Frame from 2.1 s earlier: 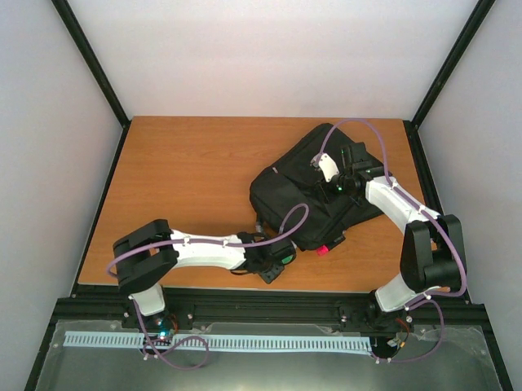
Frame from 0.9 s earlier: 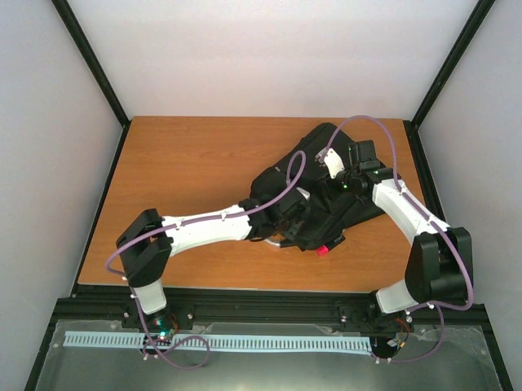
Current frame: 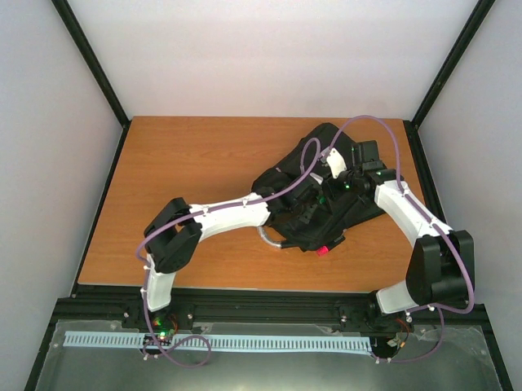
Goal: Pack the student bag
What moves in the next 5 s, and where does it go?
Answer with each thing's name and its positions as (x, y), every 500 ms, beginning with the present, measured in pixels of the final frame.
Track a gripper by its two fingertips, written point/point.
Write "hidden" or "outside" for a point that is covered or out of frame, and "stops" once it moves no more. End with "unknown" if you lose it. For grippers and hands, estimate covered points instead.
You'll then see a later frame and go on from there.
black backpack: (316, 189) (316, 189) (316, 189) (317, 188) (318, 188) (319, 187) (320, 187) (321, 186) (322, 185) (326, 184) (327, 183)
robot's left gripper: (300, 199)/(314, 206) (290, 211)/(297, 215) (297, 218)/(297, 218) (314, 206)/(314, 206) (324, 203)/(324, 203) (326, 204)/(326, 204) (297, 215)/(303, 218) (291, 246)/(300, 256) (293, 251)/(301, 262) (288, 236)/(300, 248) (309, 250)/(317, 264)

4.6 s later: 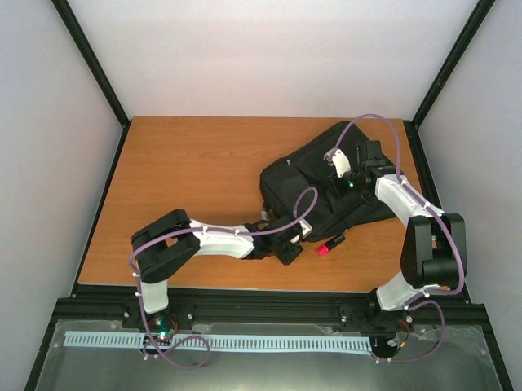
pink-capped black highlighter: (330, 245) (330, 245) (330, 245) (331, 245) (310, 250) (288, 253) hidden hidden (308, 244) hidden hidden
robot's left gripper: (289, 240)/(300, 252) (311, 245)/(321, 260) (319, 243)/(326, 254) (315, 245)/(322, 255) (288, 255)/(294, 263) (263, 262)/(275, 275) (275, 256)/(286, 267) (282, 256)/(288, 262) (297, 249)/(302, 255) (299, 210)/(305, 214) (311, 206)/(317, 210)

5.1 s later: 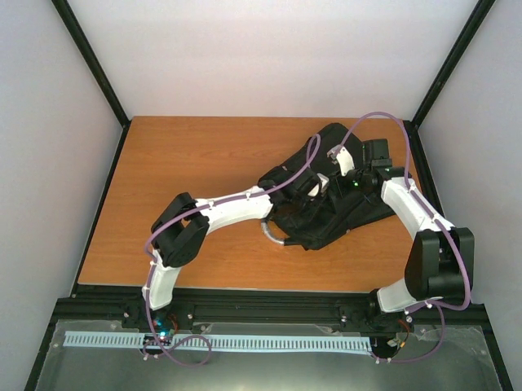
pink-capped black highlighter: hidden hidden (321, 200) (321, 200) (327, 193) (331, 188) hidden hidden hidden hidden hidden
robot's left gripper: (312, 205)/(319, 209) (311, 199)/(322, 206) (295, 200)/(305, 207) (302, 219)/(302, 219) (317, 208)/(317, 208) (322, 199)/(322, 199) (324, 193)/(324, 193) (291, 207)/(297, 208) (250, 192)/(275, 197) (259, 190)/(275, 187) (271, 198)/(272, 198)
robot's right gripper: (322, 182)/(322, 182) (322, 182)/(322, 181) (322, 182)/(322, 182) (322, 182)/(322, 182) (322, 182)/(322, 182) (323, 182)/(323, 182) (322, 183)/(322, 183) (323, 179)/(331, 174) (348, 168)/(378, 155) (344, 199)/(362, 191) (341, 203)/(354, 197)

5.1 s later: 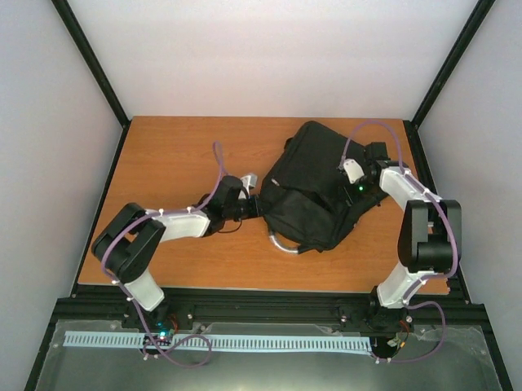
black backpack: (317, 187) (297, 182) (297, 182) (298, 182) (300, 182) (305, 183) (305, 185) stops
robot's left gripper: (271, 205)/(272, 205) (252, 229)/(269, 231) (233, 196)/(247, 192) (249, 200)/(260, 193) (261, 194)/(262, 193) (272, 191)/(273, 190) (273, 192)/(273, 192) (272, 194)/(272, 194) (272, 194)/(273, 194) (270, 198)/(270, 198) (266, 199)/(267, 199)
robot's right gripper: (339, 199)/(350, 194) (327, 172)/(338, 166) (300, 179)/(305, 174) (299, 192)/(304, 188) (304, 197)/(310, 192) (288, 185)/(295, 175) (275, 204)/(279, 195) (275, 201)/(277, 198) (280, 197)/(280, 197) (303, 195)/(303, 194) (332, 193)/(332, 192)

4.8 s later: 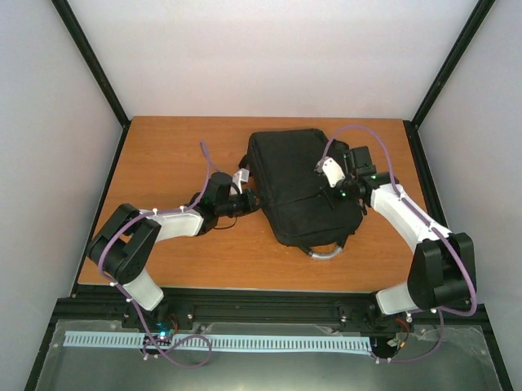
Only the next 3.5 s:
robot's left gripper: (267, 199)/(268, 198) (265, 200)/(265, 199) (263, 200)/(264, 200) (263, 201)/(263, 200) (263, 201)/(263, 201) (263, 201)/(263, 201) (261, 203)/(264, 201) (229, 179)/(253, 174)
robot's right gripper: (322, 193)/(322, 193) (345, 192)/(346, 192) (350, 193)/(354, 192) (339, 186)/(347, 182) (335, 191)/(338, 190) (340, 190)/(341, 189) (351, 188)/(352, 188) (369, 162)/(400, 156)

